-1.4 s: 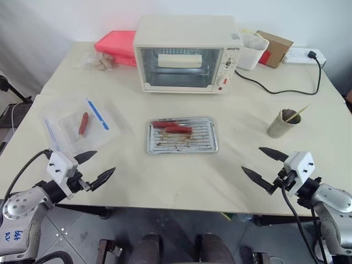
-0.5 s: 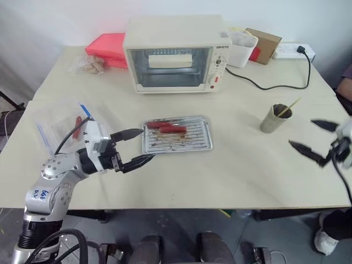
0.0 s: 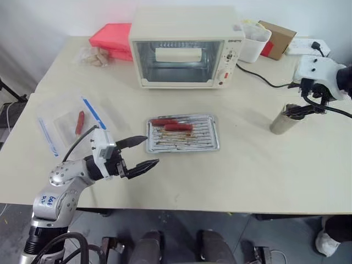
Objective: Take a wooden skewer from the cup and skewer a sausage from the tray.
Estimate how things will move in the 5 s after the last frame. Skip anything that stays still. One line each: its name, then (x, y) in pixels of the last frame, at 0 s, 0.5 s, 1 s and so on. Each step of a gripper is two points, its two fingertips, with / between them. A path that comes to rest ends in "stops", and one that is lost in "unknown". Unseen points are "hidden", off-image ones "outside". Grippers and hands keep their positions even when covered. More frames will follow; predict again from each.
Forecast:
wooden skewer: (293, 111) (291, 112) (288, 112) (287, 110) (283, 105) (284, 94) (258, 83) (208, 125) (184, 130) (178, 140) (177, 142)
beige cup: (287, 119) (284, 118) (282, 118) (281, 115) (279, 109) (278, 107) (280, 109) (280, 108) stops
left gripper: (148, 137)/(159, 160) (150, 139)/(162, 162) (153, 141)/(165, 164) (153, 141)/(165, 164) (152, 139)/(164, 162) (152, 138)/(164, 161) (128, 143)/(140, 163) (130, 138)/(142, 160) (155, 129)/(165, 150) (169, 127)/(177, 147) (173, 131)/(179, 147)
right gripper: (282, 113)/(288, 117) (281, 111)/(289, 114) (281, 109)/(290, 111) (280, 108)/(288, 109) (277, 105)/(281, 107) (289, 78)/(290, 81) (275, 66)/(276, 68) (228, 109)/(229, 111) (206, 116)/(207, 119) (199, 127)/(200, 129) (198, 129)/(199, 131)

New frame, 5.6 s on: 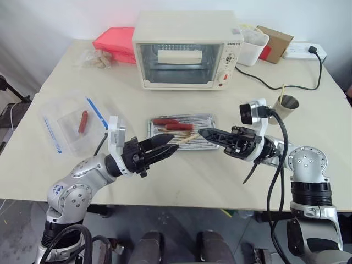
wooden skewer: (177, 144) (178, 141) (137, 148) (74, 155) (97, 149) (105, 153) (117, 154) (133, 155) (151, 156) (164, 157) (171, 159)
red sausage: (179, 127) (179, 127) (179, 127) (178, 127) (174, 127) (173, 127) (182, 129) (195, 132) (210, 137) (215, 148) (213, 156)
beige cup: (283, 109) (283, 109) (283, 109) (282, 109) (277, 108) (274, 107) (273, 107) (274, 107) (275, 107) (278, 108) (278, 108)
left gripper: (175, 136)/(180, 146) (178, 140)/(179, 142) (139, 146)/(140, 148) (74, 153)/(76, 156) (96, 147)/(98, 150) (105, 152)/(106, 154) (117, 152)/(119, 155) (133, 153)/(135, 156) (151, 153)/(153, 157) (162, 156)/(163, 159) (169, 157)/(170, 161)
right gripper: (198, 130)/(199, 133) (198, 129)/(199, 131) (221, 135)/(224, 149) (233, 139)/(229, 161) (182, 117)/(179, 140) (175, 122)/(174, 142) (184, 124)/(184, 140) (197, 128)/(198, 138) (213, 134)/(215, 140) (218, 145)/(220, 151) (217, 152)/(218, 159)

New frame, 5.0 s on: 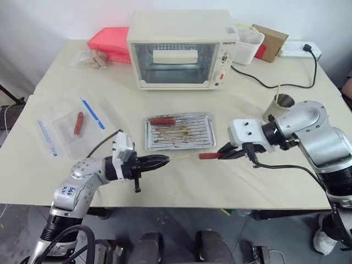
wooden skewer: (171, 159) (173, 160) (172, 161) (174, 160) (176, 157) (181, 156) (181, 154) (182, 154) (177, 157) (140, 161) (69, 139)
red sausage: (213, 156) (212, 156) (212, 156) (211, 156) (208, 155) (209, 155) (205, 152) (203, 152) (198, 154) (162, 154) (82, 123)
left gripper: (169, 157)/(170, 161) (171, 158)/(172, 162) (170, 159)/(171, 162) (171, 158)/(172, 162) (174, 156)/(175, 158) (178, 155)/(179, 158) (179, 152)/(180, 156) (180, 152)/(181, 156) (175, 155)/(176, 158) (138, 159)/(139, 162) (67, 140)/(70, 141)
right gripper: (217, 152)/(218, 159) (217, 152)/(218, 159) (217, 153)/(218, 160) (216, 152)/(217, 160) (212, 151)/(213, 158) (214, 151)/(215, 158) (209, 149)/(210, 155) (206, 148)/(207, 155) (205, 147)/(208, 159) (208, 138)/(216, 166) (209, 130)/(209, 159)

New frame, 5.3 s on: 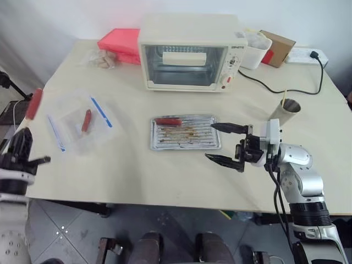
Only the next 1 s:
wooden skewer: (27, 126) (50, 123) (73, 128)
red sausage: (34, 104) (59, 111) (76, 119)
left gripper: (25, 128)/(29, 128) (50, 122)/(53, 123) (62, 119)/(68, 118)
right gripper: (210, 125)/(205, 155) (204, 125)/(200, 156) (203, 123)/(198, 154)

